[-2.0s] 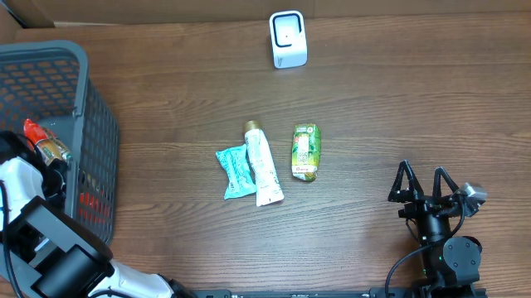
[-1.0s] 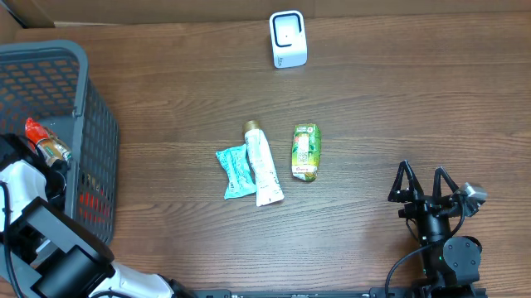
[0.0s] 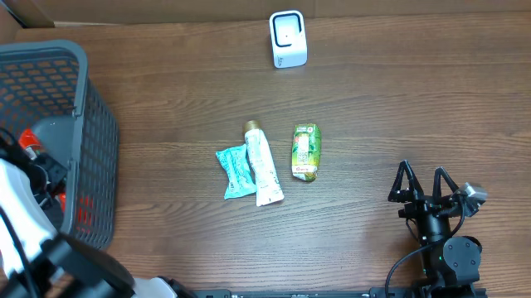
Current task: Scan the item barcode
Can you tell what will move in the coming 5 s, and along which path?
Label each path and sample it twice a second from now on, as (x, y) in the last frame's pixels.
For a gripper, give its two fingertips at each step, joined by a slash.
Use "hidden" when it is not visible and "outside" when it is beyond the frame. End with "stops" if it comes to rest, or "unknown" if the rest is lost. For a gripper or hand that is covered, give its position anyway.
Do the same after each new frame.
spaghetti pack with orange ends: (55, 176) (63, 187) (62, 185) (63, 185) (62, 185) (60, 187) (57, 191) (37, 173) (19, 128) (63, 85) (142, 89)
robot's left gripper: (57, 186)/(57, 186) (27, 167)/(28, 166) (40, 211)/(71, 176) (47, 223)/(77, 190) (63, 214)/(79, 198) (66, 212)/(78, 200) (70, 208)/(73, 206) (41, 184)/(44, 181) (9, 135)/(13, 133) (64, 75)/(69, 74) (155, 98)/(159, 97)

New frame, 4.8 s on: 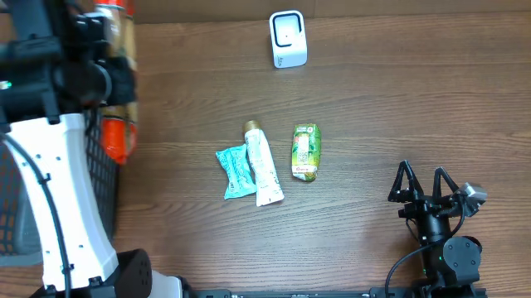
spaghetti pack with orange ends: (119, 74) (168, 106) (199, 126) (216, 140) (234, 153) (236, 158) stops
white tube with gold cap: (262, 164) (262, 164) (264, 164) (267, 163) (270, 163) (281, 159) stops
teal packet: (236, 171) (236, 171) (240, 171) (246, 171) (251, 171) (262, 171) (266, 173) stops
robot's left gripper: (123, 83)/(127, 83) (176, 116)/(180, 116) (189, 150)/(193, 150) (207, 171)/(210, 171) (234, 162)/(237, 162) (225, 165)/(245, 165) (225, 131)/(265, 131) (189, 110)/(238, 109) (121, 125)/(173, 116) (131, 126)/(180, 117) (139, 126)/(185, 118)

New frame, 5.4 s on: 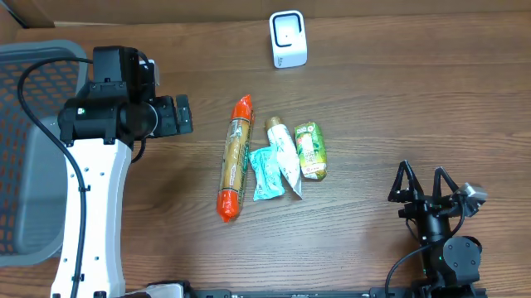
robot's left gripper: (142, 123)/(187, 115) (133, 120)/(181, 113) (127, 117)/(177, 110) stops
robot's right gripper: (404, 162)/(438, 169) (404, 162)/(438, 169) (404, 162)/(438, 169) (404, 162)/(438, 169) (404, 162)/(438, 169) (404, 162)/(438, 169) (404, 162)/(438, 169) (386, 168)/(421, 167) (374, 155)/(413, 152) (349, 124)/(385, 124) (310, 139)/(342, 135)

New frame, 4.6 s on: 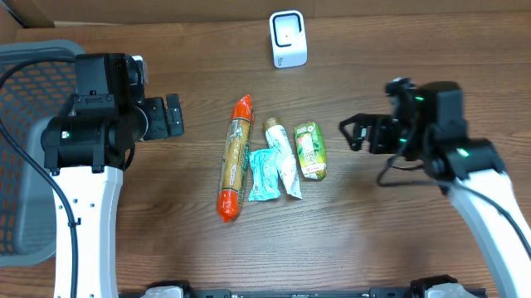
green pouch: (310, 151) (311, 151) (326, 149) (334, 149) (334, 149) (332, 149) (328, 145) (324, 141) (324, 141) (330, 147) (332, 148)
robot's right gripper: (339, 127)/(374, 127) (313, 143)/(344, 139) (324, 150)/(354, 147) (339, 149)/(375, 145) (315, 164)/(350, 147) (329, 171)/(362, 153) (337, 164)/(351, 156) (322, 164)/(328, 162) (325, 152)/(328, 152) (332, 157)/(340, 157) (337, 157)/(350, 157)

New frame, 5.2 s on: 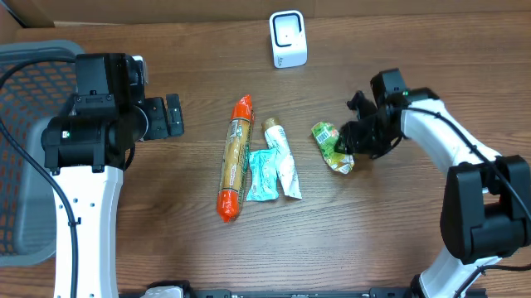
green pouch: (333, 148) (331, 149) (330, 146) (328, 124) (333, 98) (328, 57) (299, 15) (307, 18) (302, 19) (301, 22) (299, 25)
robot's right gripper: (337, 151)/(353, 151) (331, 161)/(354, 159) (333, 165)/(335, 165) (330, 134)/(331, 135) (335, 125)/(336, 124) (330, 64)/(332, 63) (314, 34)/(316, 34) (319, 37)/(320, 35) (315, 37)/(316, 36) (316, 28)/(317, 27) (313, 34)/(314, 33)

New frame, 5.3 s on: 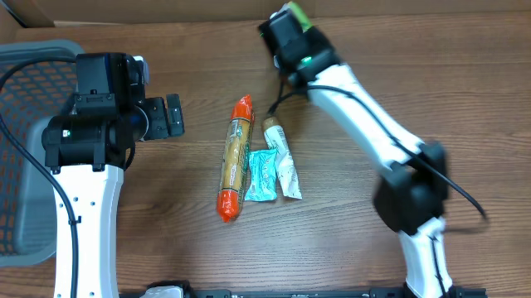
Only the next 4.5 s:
green pouch: (299, 26) (383, 68) (397, 119) (397, 134) stops
white tube with gold cap: (283, 158) (283, 158) (283, 158) (283, 158) (283, 158) (283, 158) (283, 158) (285, 158) (291, 154) (307, 139)
robot's right gripper: (318, 45)/(319, 44) (394, 79)/(396, 80) (395, 145)/(397, 145) (391, 141)/(413, 147) (342, 110)/(369, 115) (272, 166)/(299, 153) (269, 175)/(295, 157) (275, 182)/(299, 163) (296, 168)/(299, 166) (301, 165)/(302, 164)

